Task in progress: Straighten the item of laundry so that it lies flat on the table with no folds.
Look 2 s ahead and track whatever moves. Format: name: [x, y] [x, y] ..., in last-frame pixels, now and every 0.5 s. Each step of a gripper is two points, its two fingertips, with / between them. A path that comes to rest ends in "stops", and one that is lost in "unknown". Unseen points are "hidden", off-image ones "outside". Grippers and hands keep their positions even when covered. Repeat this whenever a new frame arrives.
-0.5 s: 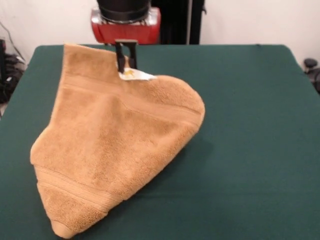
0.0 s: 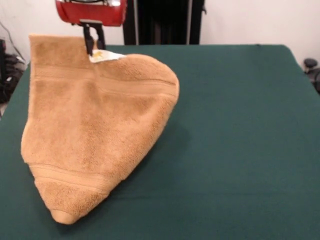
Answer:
orange towel: [90, 118] [88, 107] [93, 95] [101, 78] [104, 66]
gripper: [100, 57]/[98, 56] [91, 47]/[89, 46] [102, 40]/[99, 40] [112, 26]/[110, 25] [115, 17]/[112, 17]

